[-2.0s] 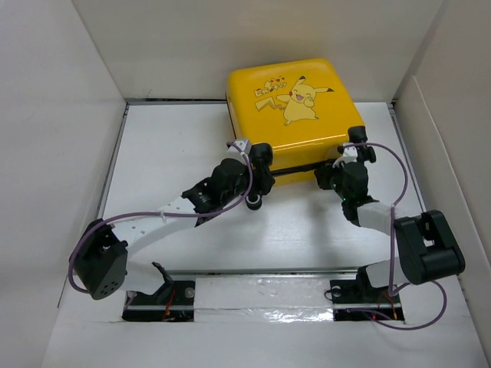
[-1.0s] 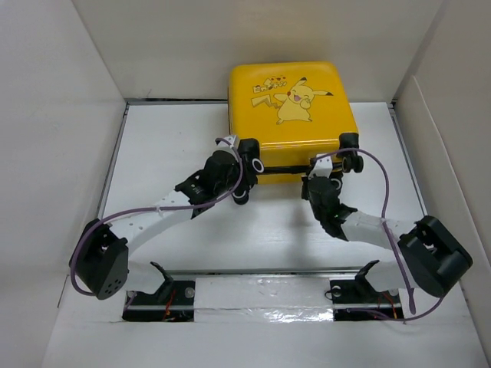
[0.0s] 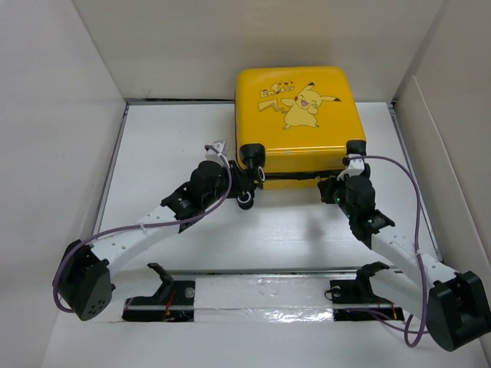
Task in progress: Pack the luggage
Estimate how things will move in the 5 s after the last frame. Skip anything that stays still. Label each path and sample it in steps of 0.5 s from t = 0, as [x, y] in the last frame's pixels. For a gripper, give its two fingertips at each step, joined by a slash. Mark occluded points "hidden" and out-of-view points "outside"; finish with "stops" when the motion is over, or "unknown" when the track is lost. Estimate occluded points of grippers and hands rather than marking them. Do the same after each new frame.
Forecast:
robot's left gripper: [245, 179]/[250, 179] [236, 169]/[240, 168] [248, 169]/[252, 169] [261, 168]/[262, 168] [228, 162]/[235, 161] [221, 171]/[223, 170] [237, 178]/[239, 177] [249, 185]/[250, 185] [249, 185]/[250, 185] [246, 185]/[248, 185] [233, 184]/[239, 184]
robot's right gripper: [322, 183]/[322, 183] [336, 186]/[336, 186] [283, 187]/[283, 187] [238, 185]/[238, 185] [238, 208]/[253, 199] [248, 192]/[268, 183] [249, 181]/[271, 173] [246, 181]/[262, 172] [232, 183]/[248, 171] [230, 178]/[244, 168] [231, 177]/[245, 169]

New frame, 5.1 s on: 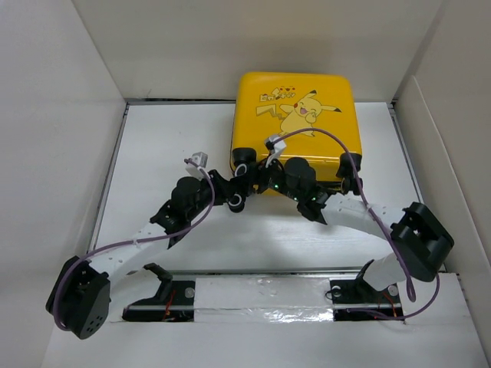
robot's left gripper: [231, 185]/[237, 184] [233, 187]/[240, 186] [233, 182]/[240, 182] [231, 180]/[242, 180] [238, 178]/[242, 178] [238, 177]/[240, 177] [238, 177]/[240, 177] [236, 173]/[238, 173] [234, 172]/[237, 172] [244, 178]/[246, 178] [248, 179]/[250, 179]
robot's right gripper: [232, 177]/[246, 169] [237, 177]/[250, 169] [233, 177]/[247, 168] [231, 173]/[245, 166] [244, 177]/[257, 170] [249, 183]/[265, 174] [233, 178]/[251, 169] [228, 164]/[247, 161] [233, 160]/[243, 159] [273, 174]/[273, 174] [255, 198]/[271, 188]

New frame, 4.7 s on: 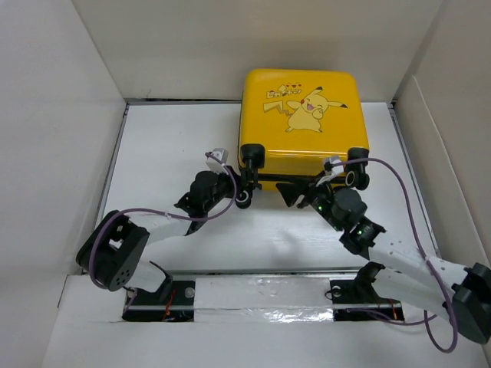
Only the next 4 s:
yellow Pikachu suitcase: [302, 132] [303, 131] [304, 130] [304, 130] [304, 129] [307, 130] [312, 135] [310, 139] [308, 140]
robot's left gripper: [246, 179]/[248, 179] [251, 180]/[253, 180] [253, 178]/[255, 178] [253, 178]/[255, 178] [252, 177]/[254, 177] [254, 178]/[256, 178] [262, 188]/[264, 188] [246, 177]/[248, 177] [193, 162]/[213, 153]
robot's right gripper: [276, 183]/[288, 179] [246, 193]/[261, 184] [240, 184]/[254, 174] [245, 175]/[258, 165] [244, 167]/[256, 160] [251, 166]/[261, 163] [277, 183]/[288, 177] [284, 194]/[294, 186] [260, 200]/[270, 190]

